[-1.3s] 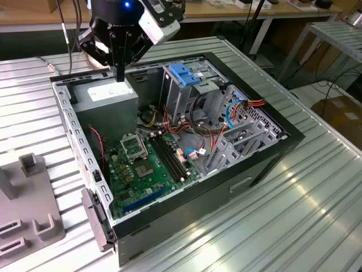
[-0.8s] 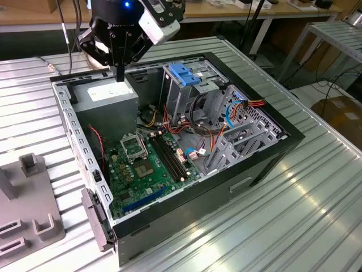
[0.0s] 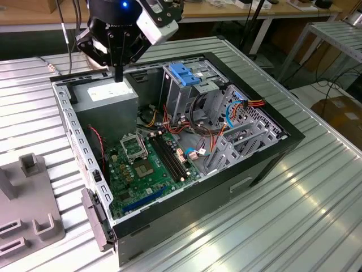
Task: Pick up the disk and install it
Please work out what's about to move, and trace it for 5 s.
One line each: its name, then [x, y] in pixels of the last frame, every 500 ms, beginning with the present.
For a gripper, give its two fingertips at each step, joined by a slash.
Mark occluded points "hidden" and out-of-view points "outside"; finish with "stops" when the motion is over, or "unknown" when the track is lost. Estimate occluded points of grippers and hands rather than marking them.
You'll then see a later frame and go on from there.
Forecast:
gripper: [120, 81]/[120, 81] [119, 81]/[119, 81] [118, 82]/[118, 82] [117, 82]/[117, 82] [116, 82]/[116, 82] [115, 82]/[115, 82] [114, 83]/[114, 83] [113, 83]/[113, 83] [112, 83]/[112, 83] stops

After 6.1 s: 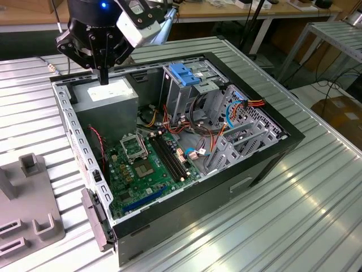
gripper: [106, 84]/[106, 84] [105, 84]/[105, 84] [104, 85]/[104, 85] [102, 85]/[102, 85] [101, 85]/[101, 85] [99, 86]/[99, 86] [96, 86]/[96, 86] [94, 87]/[94, 87] [93, 87]/[92, 87] [90, 87]/[90, 87] [87, 88]/[87, 88]

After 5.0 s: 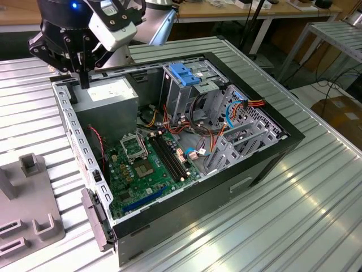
gripper: [87, 88]/[87, 88] [84, 89]/[84, 89] [82, 89]/[82, 89] [79, 90]/[79, 90] [77, 90]/[77, 90] [75, 91]/[75, 91] [72, 91]/[72, 91] [70, 92]/[70, 92] [67, 92]/[67, 92] [65, 93]/[65, 93] [62, 93]/[62, 93]

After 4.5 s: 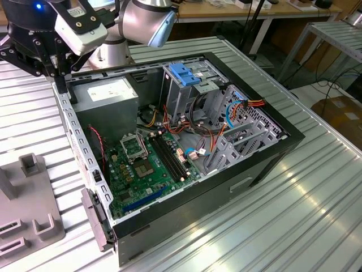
gripper: [65, 93]/[65, 93] [62, 93]/[62, 93] [59, 94]/[59, 94] [55, 95]/[55, 95] [51, 96]/[51, 96] [47, 96]/[47, 96] [44, 97]/[43, 97] [40, 98]/[40, 98] [36, 99]/[36, 99] [31, 100]/[31, 100] [27, 101]/[27, 101]

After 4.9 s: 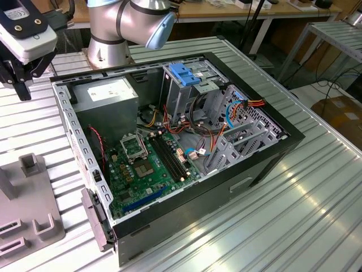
gripper: [28, 100]/[27, 100] [22, 102]/[22, 102] [17, 103]/[17, 103] [11, 104]/[11, 104] [3, 106]/[3, 106] outside outside outside outside outside outside

